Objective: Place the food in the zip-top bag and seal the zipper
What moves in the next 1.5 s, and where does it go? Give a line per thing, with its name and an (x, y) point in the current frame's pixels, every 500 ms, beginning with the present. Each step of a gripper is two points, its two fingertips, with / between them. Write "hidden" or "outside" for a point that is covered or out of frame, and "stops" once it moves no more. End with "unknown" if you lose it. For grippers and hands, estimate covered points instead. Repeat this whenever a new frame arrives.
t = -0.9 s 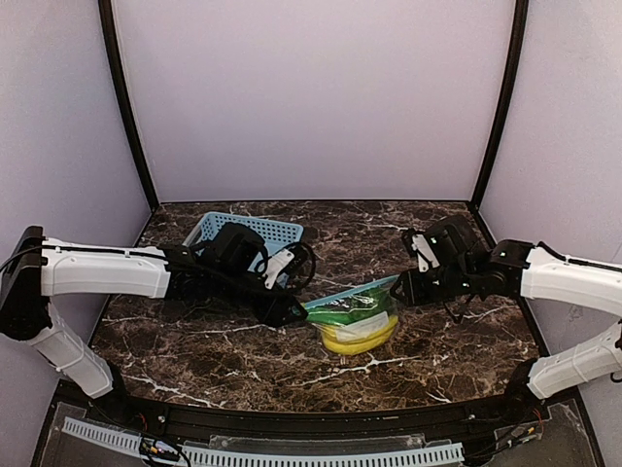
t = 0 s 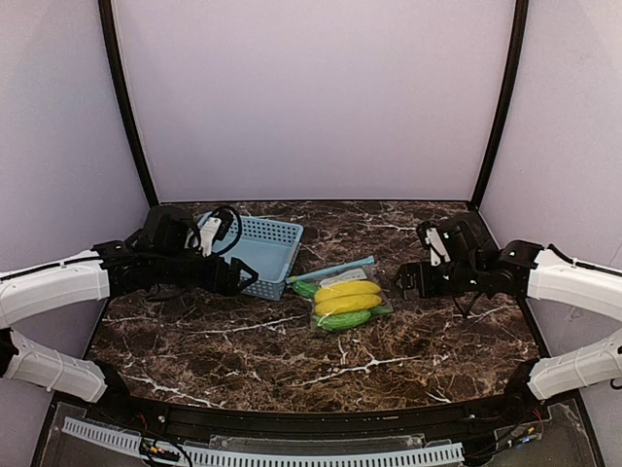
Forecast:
robot's left gripper: (229, 267)/(257, 276) (158, 258)/(188, 257) (132, 253)/(165, 252) (128, 252)/(162, 252)
robot's right gripper: (393, 283)/(429, 279) (438, 263)/(471, 265) (450, 262)/(483, 261) (450, 260)/(484, 260)

